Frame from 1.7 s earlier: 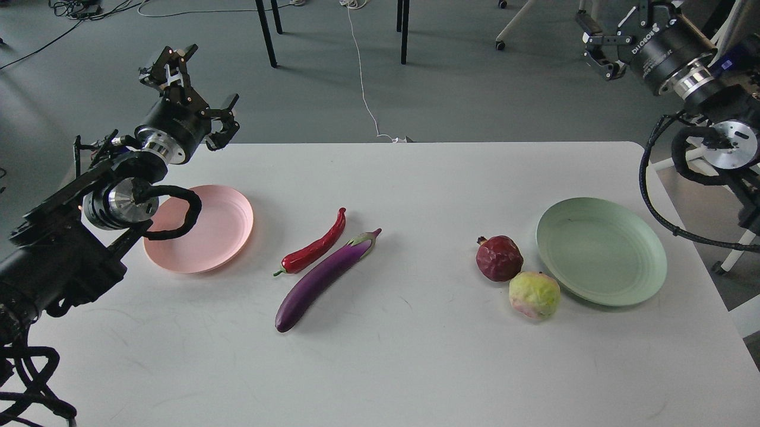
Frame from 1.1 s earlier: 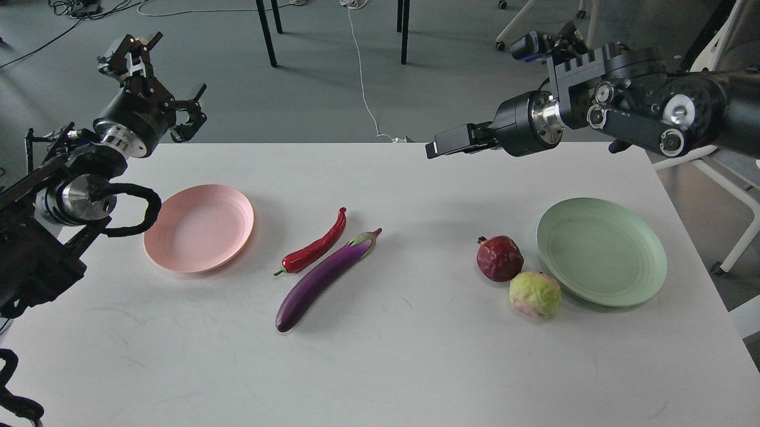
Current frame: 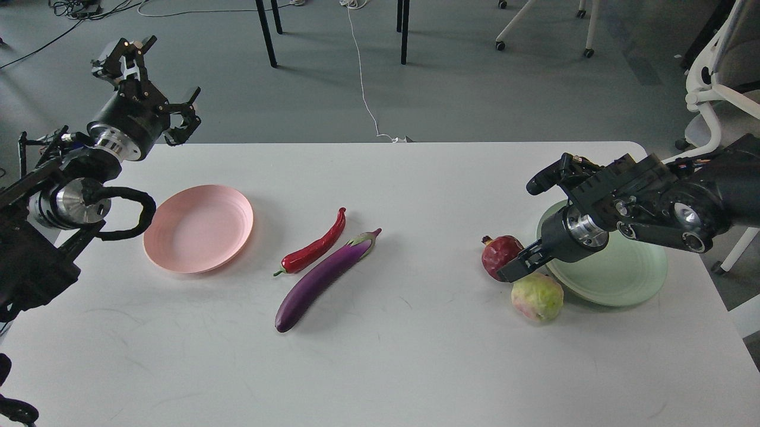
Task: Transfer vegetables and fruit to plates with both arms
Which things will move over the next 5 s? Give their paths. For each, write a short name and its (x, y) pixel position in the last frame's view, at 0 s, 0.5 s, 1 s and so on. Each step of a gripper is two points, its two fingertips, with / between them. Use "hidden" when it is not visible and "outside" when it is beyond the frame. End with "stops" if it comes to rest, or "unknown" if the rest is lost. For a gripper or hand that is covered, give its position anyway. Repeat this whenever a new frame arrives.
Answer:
red pomegranate: (503, 257) (554, 225) (601, 207) (624, 224) hidden hidden hidden (632, 229) stops
yellow-green round fruit: (538, 298) (538, 298) (538, 298) (538, 298) (538, 298) (538, 298) (538, 292) (569, 225) (586, 250) (591, 259) (595, 259)
robot's left gripper: (155, 41)/(198, 87) (160, 43)/(203, 89) (162, 43)/(205, 89) (158, 45)/(201, 91) (157, 44)/(199, 90) (155, 46)/(198, 92) (153, 52)/(195, 97) (154, 52)/(196, 97) (164, 46)/(206, 92) (225, 45)/(240, 95) (323, 166)/(295, 175)
robot's right gripper: (503, 275)/(525, 259) (513, 218)/(534, 208) (598, 226)/(626, 214) (596, 219)/(637, 201) (528, 248)/(561, 227) (519, 301)/(546, 278) (521, 302)/(537, 288) (559, 232)/(580, 218) (579, 253)/(617, 236) (537, 108)/(563, 129) (644, 23)/(600, 78)

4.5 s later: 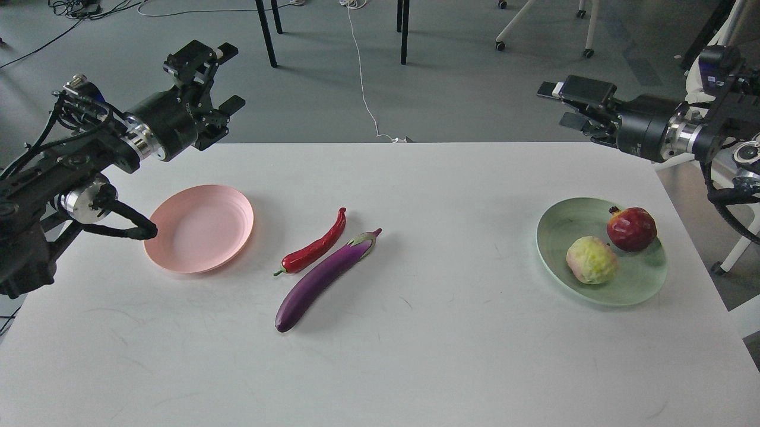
long purple eggplant: (323, 278) (323, 278) (323, 278) (323, 279) (308, 266) (214, 228) (194, 231) stops
red chili pepper: (316, 247) (316, 247) (316, 247) (316, 247) (316, 247) (316, 247) (316, 247) (316, 247) (316, 247) (316, 247) (288, 233)
robot's left gripper: (235, 52)/(244, 101) (335, 178)/(306, 183) (374, 295)/(350, 262) (353, 280)/(338, 263) (337, 265)/(331, 259) (234, 215)/(226, 212) (219, 220)/(200, 216) (227, 207)/(197, 202) (332, 202)/(308, 187) (342, 253)/(326, 237) (307, 245)/(302, 241)
robot's right gripper: (540, 91)/(561, 119) (661, 23)/(612, 76) (747, 72)/(679, 109) (751, 79)/(683, 115) (754, 76)/(684, 112) stops

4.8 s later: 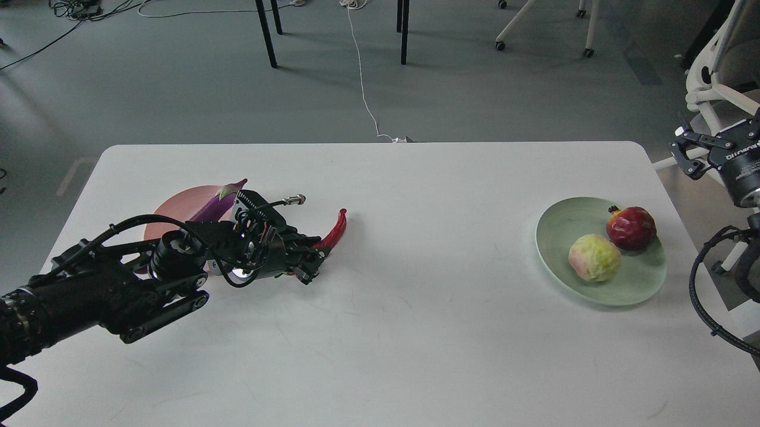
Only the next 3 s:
red chili pepper: (317, 248) (239, 209) (201, 200) (190, 211) (183, 217) stops
robot's left gripper: (323, 255)/(318, 251) (244, 203)/(238, 199) (173, 211)/(165, 207) (191, 224)/(158, 208) (190, 77)/(168, 105) outside/(199, 44) (165, 32)/(215, 72)
robot's right gripper: (754, 74)/(684, 109) (757, 69)/(686, 105) (752, 71)/(682, 106) (752, 71)/(682, 107) (759, 60)/(687, 97) outside/(711, 45) (747, 33)/(674, 65)

